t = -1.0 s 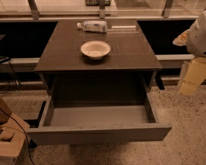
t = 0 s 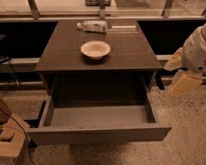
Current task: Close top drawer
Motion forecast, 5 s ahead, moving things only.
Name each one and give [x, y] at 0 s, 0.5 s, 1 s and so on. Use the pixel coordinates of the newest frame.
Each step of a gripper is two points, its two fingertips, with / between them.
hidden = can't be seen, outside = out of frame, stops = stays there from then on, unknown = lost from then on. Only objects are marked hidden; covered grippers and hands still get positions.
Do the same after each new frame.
gray top drawer: [99, 108] [99, 108] [99, 108] [99, 108] [99, 108] [99, 108] [99, 103] [99, 103] [99, 100] [98, 96] [98, 91]
robot gripper with yellow fingers: [164, 68]/[169, 94] [156, 92]/[158, 100] [151, 103]/[152, 108] [146, 112]/[147, 117] [142, 128]/[143, 132] [137, 131]/[138, 136] [133, 129]/[134, 132] [131, 127]/[132, 131] [126, 123]/[127, 127] [125, 121]/[126, 125] [122, 115]/[122, 118]

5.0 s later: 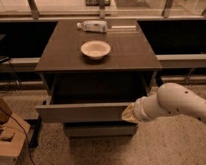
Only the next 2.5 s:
gray top drawer: [98, 91] [98, 87] [98, 85] [98, 85] [98, 82] [98, 80]
robot gripper with yellow fingers: [122, 115]/[122, 118] [119, 107]/[119, 110] [117, 104]/[117, 107] [116, 103]/[116, 106] [115, 99]/[114, 108] [115, 96]/[113, 110]

